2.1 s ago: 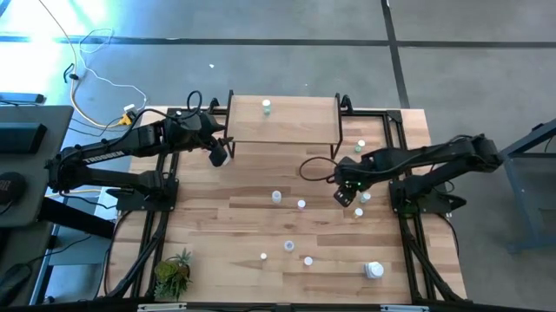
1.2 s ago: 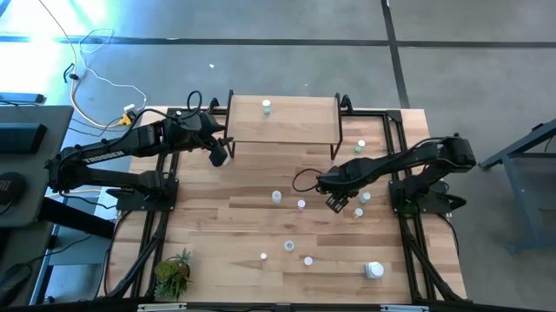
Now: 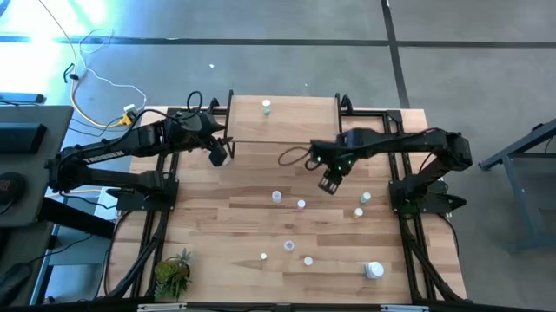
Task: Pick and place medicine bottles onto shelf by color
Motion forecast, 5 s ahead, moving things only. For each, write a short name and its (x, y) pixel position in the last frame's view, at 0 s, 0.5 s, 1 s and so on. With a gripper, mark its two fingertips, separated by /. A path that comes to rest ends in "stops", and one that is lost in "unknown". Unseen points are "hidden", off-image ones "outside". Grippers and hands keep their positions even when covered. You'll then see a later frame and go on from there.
plain white bottle: hidden (323, 133) (331, 92) (333, 86) hidden hidden hidden hidden (328, 121) stops
robot's left gripper: (226, 128)/(232, 137) (226, 128)/(232, 137) (226, 128)/(232, 137) (226, 128)/(232, 137) (226, 128)/(232, 137) (226, 128)/(232, 137) (225, 128)/(232, 138) (225, 129)/(231, 138) (212, 136)/(220, 144) (193, 138)/(204, 142) (182, 147)/(193, 148)
robot's right gripper: (330, 177)/(333, 172) (326, 131)/(329, 125) (332, 86)/(338, 81) (329, 86)/(335, 82) (331, 111)/(336, 107) (329, 121)/(333, 116) (327, 123)/(332, 118) (327, 123)/(333, 114) (321, 109)/(328, 101) (319, 103)/(327, 95) (319, 104)/(327, 95)

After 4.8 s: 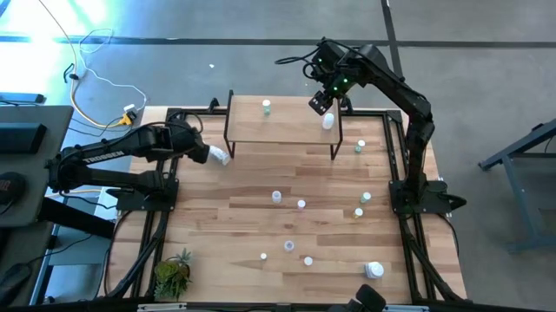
robot's left gripper: (183, 143)/(194, 146) (186, 153)/(197, 153) (189, 150)/(200, 150) (192, 149)/(203, 149) (194, 147)/(204, 147) (197, 144)/(205, 144) (197, 144)/(203, 144) (197, 144)/(203, 144) (198, 145)/(203, 145) (198, 136)/(203, 136) (197, 112)/(203, 113)

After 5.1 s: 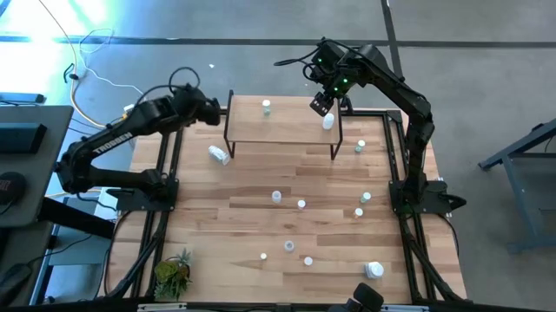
robot's left gripper: (197, 106)/(204, 107) (203, 80)/(210, 82) (230, 78)/(235, 81) (240, 94)/(245, 97) (243, 99)/(248, 102) (242, 100)/(247, 103) (242, 102)/(248, 105) (242, 102)/(247, 105) (241, 102)/(249, 106) (239, 96)/(248, 102) (229, 107)/(237, 114)
robot's right gripper: (319, 104)/(327, 95) (320, 104)/(326, 95) (322, 102)/(329, 93) (322, 101)/(330, 93) (322, 101)/(330, 93) (322, 101)/(330, 93) (322, 101)/(330, 93) (322, 101)/(330, 93) (322, 101)/(330, 93) (325, 100)/(332, 91) (315, 115)/(322, 107)

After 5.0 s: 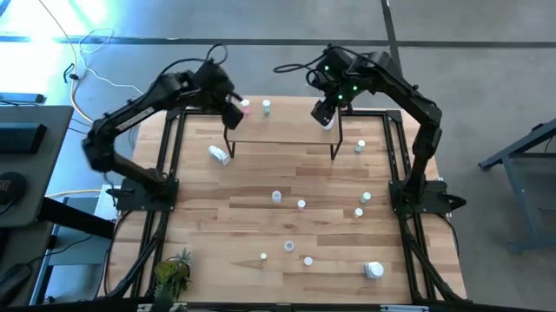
robot's left gripper: (229, 107)/(237, 114) (231, 131)/(236, 138) (241, 145)/(244, 154) (243, 158)/(245, 167) (239, 158)/(242, 167) (239, 155)/(242, 164) (239, 155)/(242, 164) (238, 155)/(241, 164) (238, 153)/(241, 162) (237, 149)/(241, 159) (235, 142)/(239, 151)
robot's right gripper: (315, 115)/(322, 107) (315, 158)/(321, 148) (315, 188)/(321, 179) (311, 203)/(315, 193) (304, 206)/(305, 194) (299, 206)/(300, 195) (298, 210)/(299, 199) (298, 209)/(299, 201) (298, 209)/(300, 204) (294, 204)/(295, 198) (286, 189)/(288, 184)

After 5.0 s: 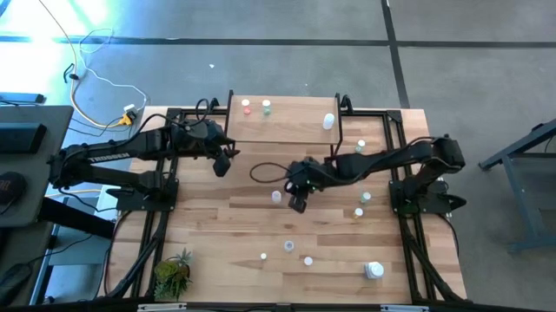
robot's left gripper: (235, 142)/(239, 151) (235, 142)/(239, 151) (235, 142)/(239, 151) (234, 139)/(239, 148) (233, 139)/(239, 147) (233, 139)/(239, 147) (233, 139)/(239, 147) (223, 145)/(230, 151) (201, 145)/(211, 149) (202, 154)/(211, 156) (204, 146)/(213, 145)
robot's right gripper: (286, 189)/(288, 184) (288, 142)/(291, 137) (298, 96)/(302, 92) (309, 94)/(313, 91) (303, 102)/(306, 99) (306, 106)/(309, 102) (306, 108)/(311, 102) (304, 99)/(311, 91) stops

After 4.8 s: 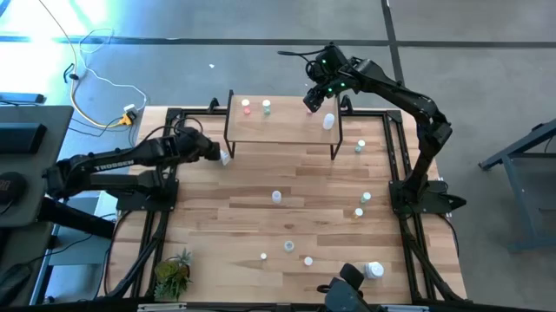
robot's left gripper: (203, 148)/(212, 148) (206, 148)/(215, 146) (209, 150)/(218, 149) (208, 150)/(217, 149) (199, 148)/(209, 147) (198, 142)/(207, 140) (201, 146)/(210, 144) (203, 152)/(213, 151) (206, 165)/(215, 166) (210, 164)/(218, 168) (214, 154)/(220, 161)

